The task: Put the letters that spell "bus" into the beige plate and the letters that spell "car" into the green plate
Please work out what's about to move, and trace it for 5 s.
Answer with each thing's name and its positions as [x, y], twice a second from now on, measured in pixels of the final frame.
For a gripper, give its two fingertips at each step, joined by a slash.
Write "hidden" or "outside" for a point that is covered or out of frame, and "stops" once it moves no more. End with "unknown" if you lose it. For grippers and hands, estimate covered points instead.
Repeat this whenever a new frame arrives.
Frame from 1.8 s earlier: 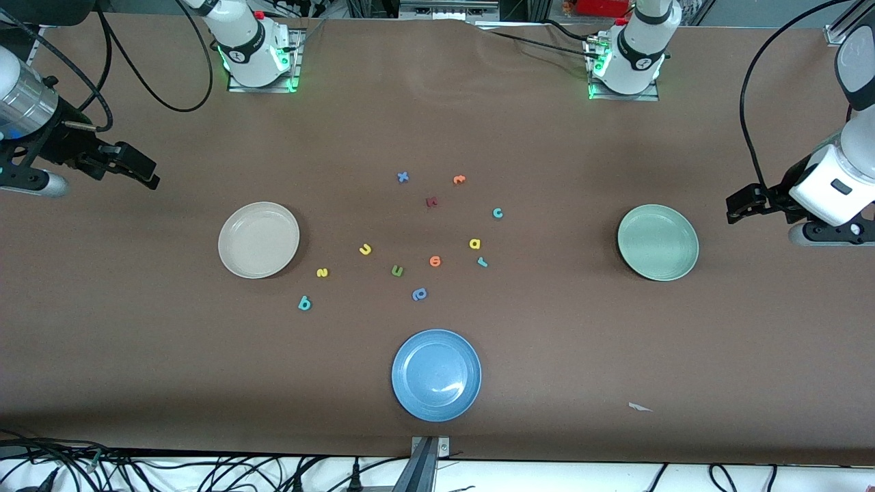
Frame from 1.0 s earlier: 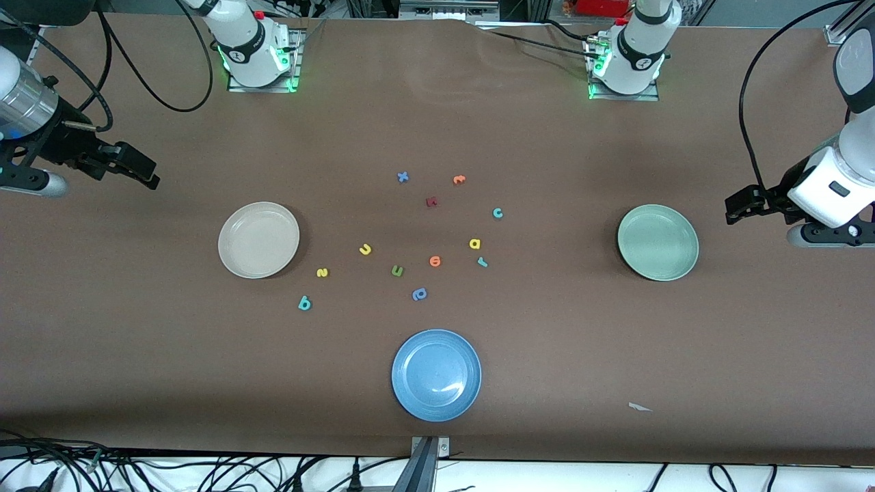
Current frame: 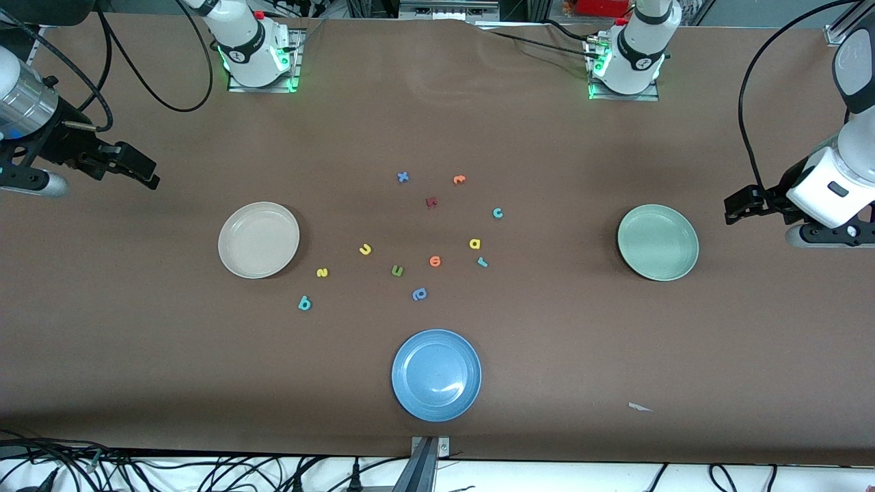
robot's left gripper: [729, 219]/[782, 219] [729, 219]/[782, 219] [729, 219]/[782, 219] [729, 219]/[782, 219] [725, 219]/[778, 219] [720, 219]/[773, 219] [718, 217]/[770, 218] [712, 217]/[762, 218] stops
robot's right gripper: [105, 176]/[154, 184] [105, 176]/[154, 184] [105, 176]/[155, 184] [107, 176]/[156, 184] [111, 176]/[161, 184] [113, 176]/[163, 183] [114, 176]/[163, 183] [118, 175]/[168, 182] [118, 175]/[168, 182] [133, 195]/[181, 201] [206, 249]/[248, 253]

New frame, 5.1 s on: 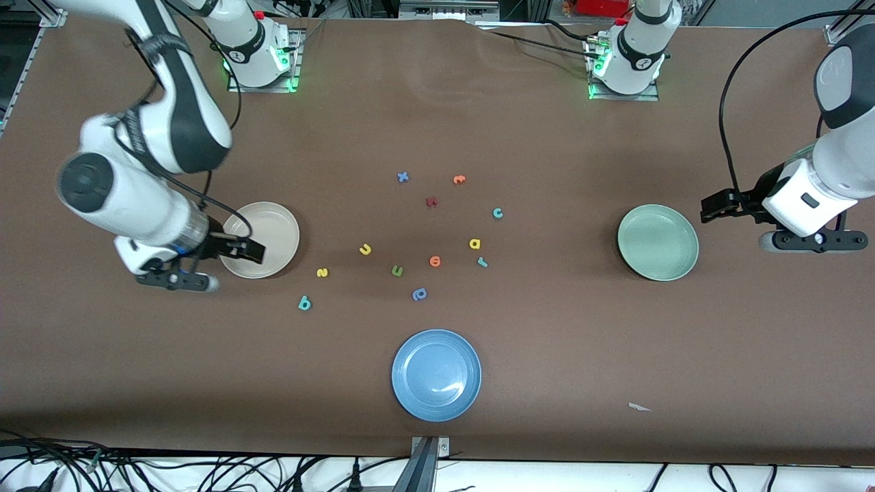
teal letter b: [305, 303] [305, 303] [305, 303] [305, 303] [304, 304] [295, 307] [278, 297] [262, 259] [260, 242] hidden hidden
robot's left gripper: [704, 217]/[753, 218] [655, 221]/[701, 217] [568, 234]/[608, 223] [521, 231]/[555, 219] [504, 229]/[533, 214] [496, 229]/[522, 214] [484, 219]/[508, 207] [488, 217]/[505, 209] [492, 216]/[499, 212] [502, 230]/[510, 226] [593, 238]/[602, 234]
robot's right gripper: [218, 255]/[260, 259] [269, 286]/[306, 292] [286, 295]/[312, 299] [291, 298]/[313, 301] [293, 301]/[311, 304] [295, 305]/[306, 306] [272, 297]/[283, 298] [257, 263]/[268, 264] [252, 242]/[267, 243] [255, 249]/[291, 254] [295, 258]/[329, 267]

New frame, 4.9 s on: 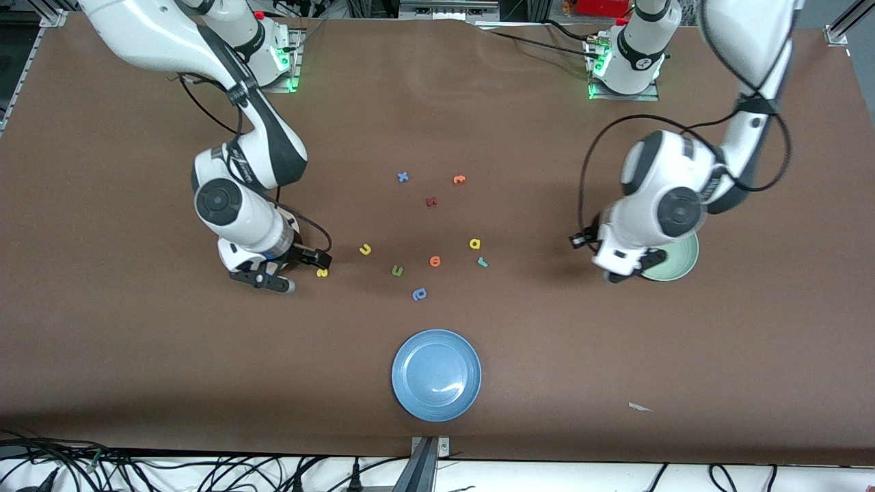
yellow letter s: [323, 272] hidden hidden hidden hidden hidden hidden [248, 243] [252, 236] hidden hidden
robot's left gripper: [580, 237]/[589, 233] [664, 243]/[674, 241] [656, 245]/[667, 243] [615, 252]/[652, 245] [542, 252]/[576, 235] [482, 256]/[509, 237] [471, 257]/[496, 238] [467, 252]/[489, 236] [469, 250]/[481, 240] [470, 249]/[479, 242] [486, 263]/[495, 255]
robot's right gripper: [289, 257]/[324, 266] [305, 272]/[338, 281] [308, 275]/[330, 281] [312, 275]/[331, 280] [315, 274]/[332, 278] [318, 273]/[328, 275] [276, 265]/[288, 267] [236, 243]/[247, 243] [237, 234]/[253, 234] [229, 237]/[264, 240] [285, 243]/[309, 254]

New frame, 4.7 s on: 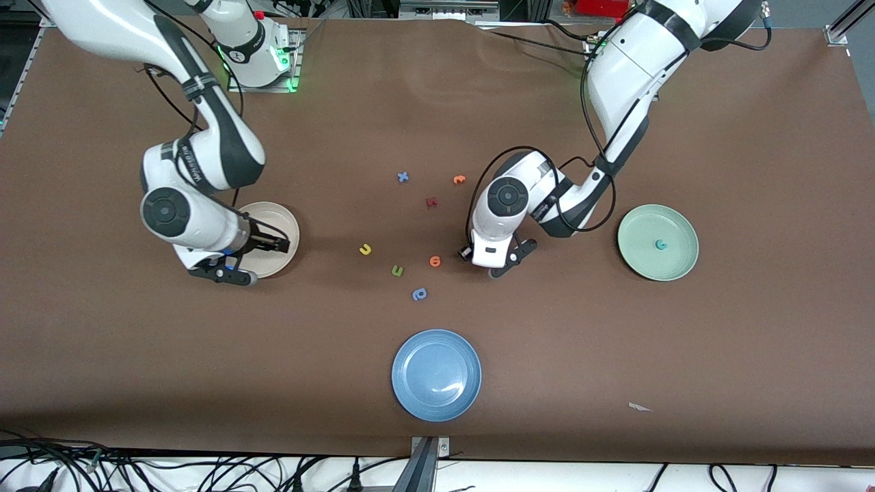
yellow letter u: [365, 249] hidden hidden hidden hidden hidden hidden hidden hidden hidden [279, 242]
yellow letter a: hidden hidden [623, 247] [655, 239] hidden hidden hidden [654, 234] stops
robot's left gripper: [472, 252]/[481, 245] [510, 263]/[520, 256] [604, 253]/[617, 247] [655, 238]/[668, 235] [651, 235]/[664, 233] [640, 240]/[674, 235] [578, 241]/[613, 228] [507, 255]/[535, 235] [486, 270]/[511, 247] [480, 275]/[501, 255] [477, 273]/[495, 257]
robot's right gripper: [249, 241]/[282, 247] [316, 244]/[338, 258] [351, 245]/[369, 259] [358, 242]/[374, 255] [360, 243]/[374, 254] [360, 247]/[370, 255] [354, 252]/[361, 257] [297, 261]/[306, 266] [260, 240]/[270, 245] [256, 240]/[281, 255] [217, 239]/[256, 256]

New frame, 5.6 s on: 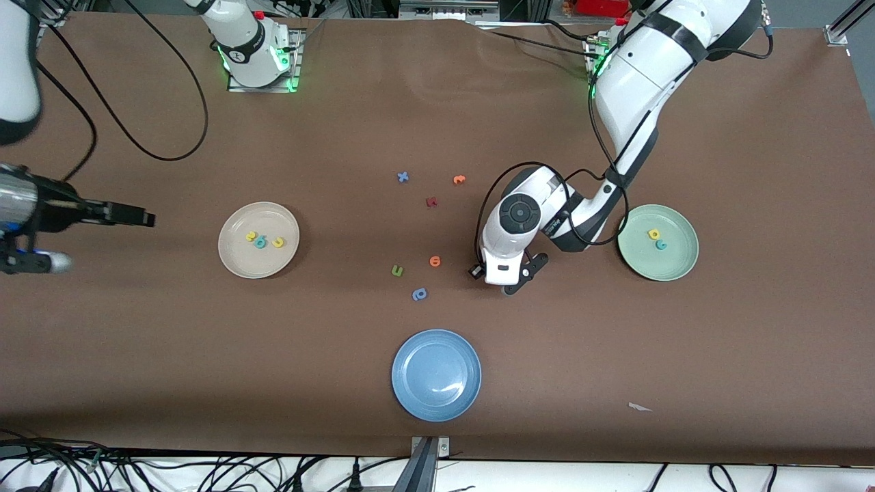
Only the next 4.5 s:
teal letter r: hidden hidden [622, 250] [628, 249] [637, 247] stops
robot's left gripper: [484, 268]/[487, 265] [503, 282]/[506, 280] [593, 259]/[597, 257] [650, 248]/[654, 247] [638, 249]/[652, 245] [642, 257]/[678, 248] [664, 270]/[703, 259] [698, 261]/[744, 254] [716, 249]/[766, 244] [722, 245]/[774, 243]
robot's right gripper: [106, 218]/[150, 220] [80, 206]/[129, 206] [94, 191]/[145, 191] stops

